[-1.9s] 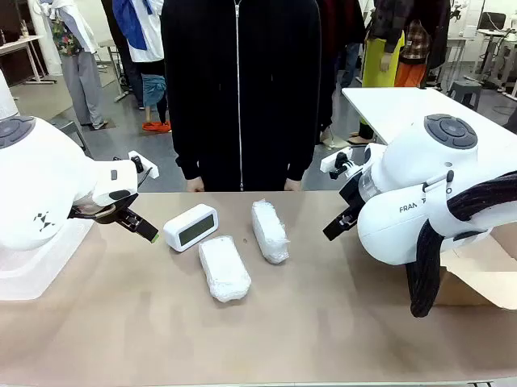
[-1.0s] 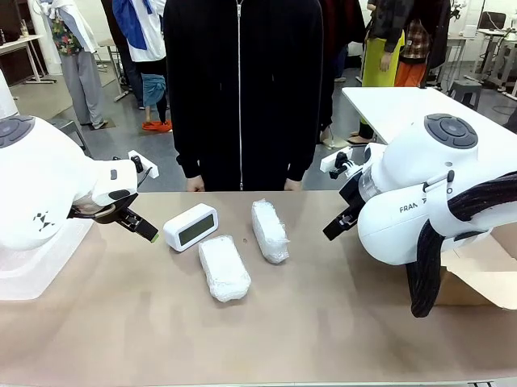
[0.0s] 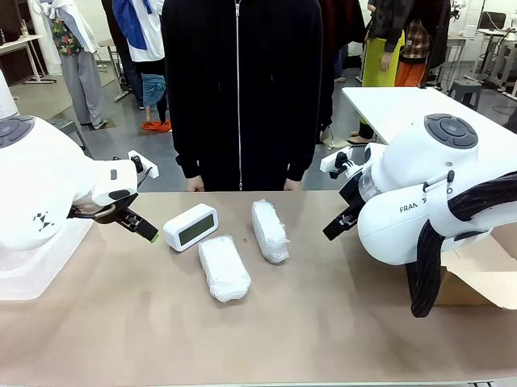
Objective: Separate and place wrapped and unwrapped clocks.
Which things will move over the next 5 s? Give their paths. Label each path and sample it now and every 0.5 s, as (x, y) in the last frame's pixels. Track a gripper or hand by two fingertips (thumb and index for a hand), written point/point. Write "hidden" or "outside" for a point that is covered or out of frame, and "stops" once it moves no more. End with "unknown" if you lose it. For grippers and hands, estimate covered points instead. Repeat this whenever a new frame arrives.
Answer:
hand on the left: (202, 194)/(197, 202) (202, 194)/(197, 202) (202, 194)/(197, 202) (202, 194)/(197, 202) (202, 194)/(197, 202) (202, 194)/(197, 202) (202, 194)/(197, 202) (204, 165)/(197, 175) (226, 144)/(212, 164) (245, 170)/(226, 197) (244, 172)/(225, 199)
hand on the right: (285, 194)/(291, 202) (285, 194)/(291, 202) (285, 194)/(291, 202) (285, 194)/(291, 202) (285, 194)/(291, 202) (285, 194)/(291, 202) (285, 194)/(291, 202) (285, 194)/(291, 202) (292, 192)/(297, 199) (300, 190)/(305, 195) (301, 190)/(305, 195)
robot's left gripper: (155, 239)/(127, 223) (150, 222)/(125, 206) (83, 201)/(75, 178) (38, 192)/(39, 167) stops
robot's right gripper: (355, 217)/(329, 236) (324, 189)/(302, 211) (351, 166)/(341, 195) (373, 154)/(366, 184) (389, 151)/(384, 176) stops

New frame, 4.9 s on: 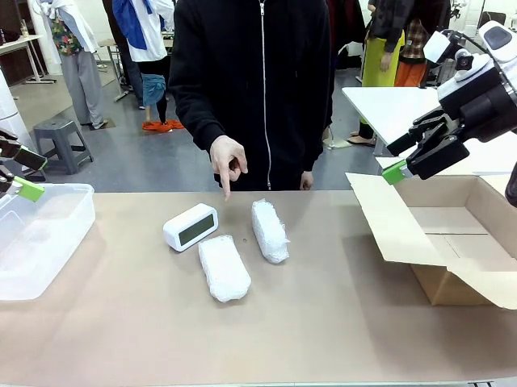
hand on the left: (246, 173)/(227, 200) (236, 169)/(217, 197) (231, 164)/(213, 193) (230, 164)/(213, 193) (229, 164)/(212, 192) (229, 164)/(212, 192) (229, 164)/(212, 192) outside outside outside outside
hand on the right: (301, 189)/(305, 194) (297, 192)/(302, 198) (288, 193)/(293, 200) outside outside outside outside outside outside outside outside
robot's right gripper: (392, 152)/(387, 178) (392, 152)/(387, 177) (363, 153)/(350, 169) (258, 195)/(215, 202) (252, 226)/(209, 233) (254, 231)/(211, 237) (246, 252)/(203, 258) (246, 255)/(206, 264) (247, 251)/(209, 262) (243, 256)/(205, 266) (240, 261)/(203, 272)

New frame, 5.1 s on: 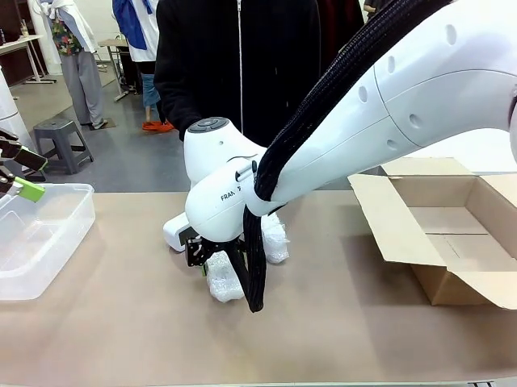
wide bubble-wrapped clock: (225, 268) (224, 269) (217, 246) (211, 223) (206, 208) (205, 205) (206, 204) (207, 203) (264, 173) (377, 166) (427, 182)
robot's right gripper: (241, 262)/(204, 272) (234, 267)/(210, 274) (235, 265)/(205, 273) (232, 222)/(195, 230) (225, 196)/(181, 204) (226, 197)/(183, 205) (225, 196)/(182, 204) (225, 196)/(182, 204) (268, 169)/(226, 173) (416, 160)/(374, 159) (443, 190)/(404, 185)

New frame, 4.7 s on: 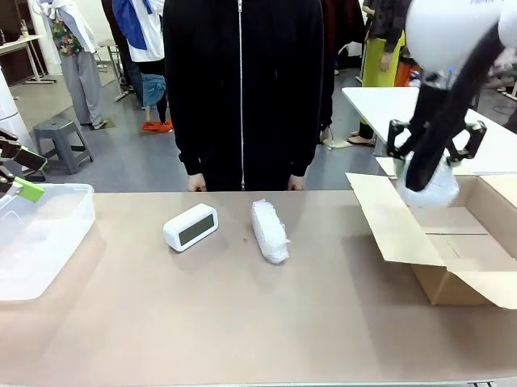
wide bubble-wrapped clock: (426, 176) (428, 186) (440, 191) (460, 192) (454, 210) (447, 223) (443, 232) stops
robot's right gripper: (443, 177)/(402, 175) (439, 189)/(400, 184) (457, 190)/(418, 186) (476, 192)/(440, 190) (468, 216)/(435, 213) (468, 220)/(429, 218) (473, 217)/(432, 214) (482, 195)/(440, 192) outside/(469, 171) outside/(475, 160) outside/(475, 159)

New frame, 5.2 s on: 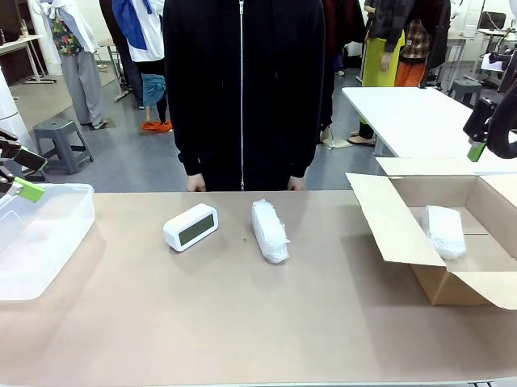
hand on the left: (204, 191)/(198, 198) (204, 191)/(198, 198) (206, 191)/(198, 196) (208, 191)/(199, 194) (211, 186)/(202, 190) (227, 164)/(220, 173) (243, 143)/(237, 155) (260, 148)/(252, 169) (264, 148)/(256, 171) (261, 144)/(253, 167) (255, 142)/(248, 166)
robot's right gripper: outside/(475, 159) outside/(475, 159) outside/(471, 159) (410, 152)/(378, 164) (356, 158)/(348, 180) (345, 157)/(339, 181) (347, 158)/(340, 181) (347, 158)/(340, 182) (347, 158)/(340, 182) (347, 158)/(340, 182) (291, 168)/(269, 179)

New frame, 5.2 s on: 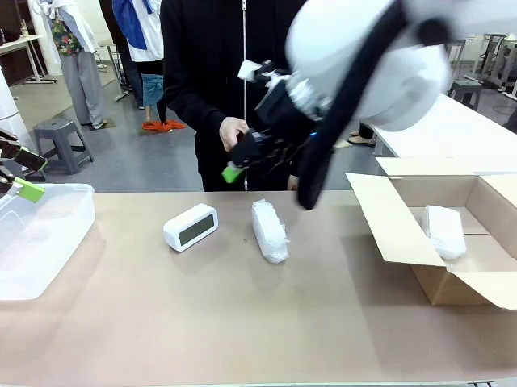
narrow bubble-wrapped clock: (270, 231) (270, 231) (270, 231) (270, 231) (270, 231) (270, 231) (270, 231) (269, 231) (268, 231) (264, 206) (264, 181)
hand on the left: (253, 143)/(246, 166) (252, 144)/(246, 167) (253, 144)/(247, 167) (254, 144)/(249, 168) (253, 145)/(249, 168) (253, 145)/(249, 169) (252, 146)/(248, 169) (252, 146)/(248, 169) (252, 146)/(248, 169) (239, 114)/(236, 127) (216, 145)/(210, 150)
robot's right gripper: (257, 176)/(224, 179) (273, 198)/(239, 203) (272, 195)/(238, 200) (282, 201)/(250, 206) (285, 213)/(252, 216) (286, 226)/(253, 230) (280, 232)/(250, 236) (276, 233)/(262, 236) (274, 232)/(263, 234) (271, 209)/(252, 212) (270, 173)/(247, 178)

